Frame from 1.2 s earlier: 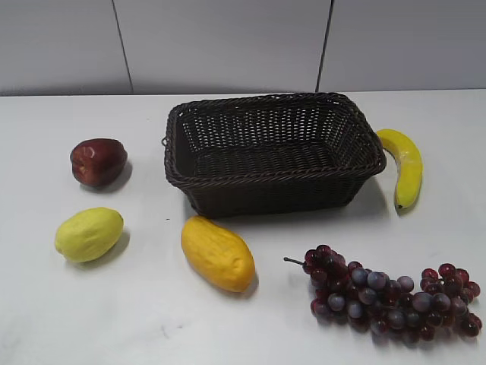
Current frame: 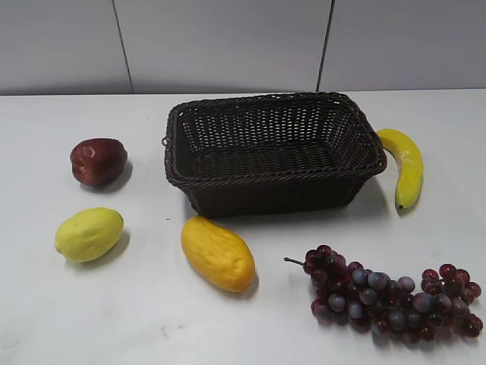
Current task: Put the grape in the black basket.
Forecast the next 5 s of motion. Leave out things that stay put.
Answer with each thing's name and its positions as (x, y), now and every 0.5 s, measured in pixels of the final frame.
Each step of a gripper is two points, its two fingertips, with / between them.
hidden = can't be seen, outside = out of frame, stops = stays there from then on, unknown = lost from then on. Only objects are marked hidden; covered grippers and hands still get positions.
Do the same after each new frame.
bunch of purple grapes: (390, 296) (390, 296) (389, 296) (388, 295) (367, 252) (335, 135) (292, 55) (266, 123) (257, 155) (250, 158) (250, 158)
robot's right gripper: outside (403, 238)/(429, 209) (369, 281)/(386, 250) (362, 304)/(377, 273) (363, 261)/(368, 252) (351, 64)/(358, 56) outside (275, 70)/(298, 50) (348, 51)/(389, 39) (430, 66)/(474, 62) outside

